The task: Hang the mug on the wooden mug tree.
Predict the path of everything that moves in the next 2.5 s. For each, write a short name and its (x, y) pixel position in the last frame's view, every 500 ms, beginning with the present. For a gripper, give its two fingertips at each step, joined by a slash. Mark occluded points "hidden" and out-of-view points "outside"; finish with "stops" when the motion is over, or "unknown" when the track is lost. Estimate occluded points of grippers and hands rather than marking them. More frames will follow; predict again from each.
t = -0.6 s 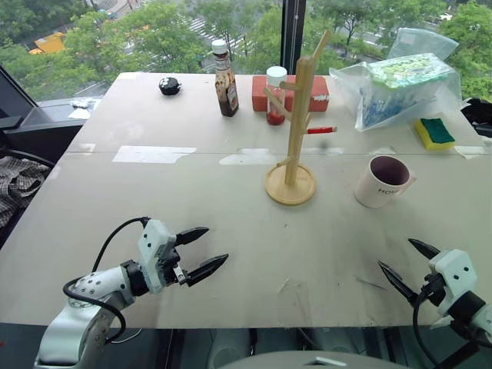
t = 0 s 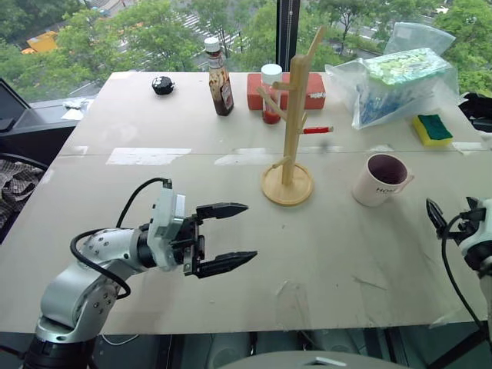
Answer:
pale pink mug: (382, 181) (382, 181) (377, 178) (372, 170) (351, 163) (325, 151)
left gripper: (248, 207)/(258, 252) (252, 208)/(261, 256) (252, 197)/(264, 243) (229, 187)/(247, 226) (202, 198)/(216, 237) (186, 194)/(204, 232)
right gripper: (427, 198)/(467, 197) (407, 186)/(442, 181) (393, 184)/(406, 174) (390, 159)/(396, 153) (369, 137)/(372, 132) (343, 121)/(344, 116)

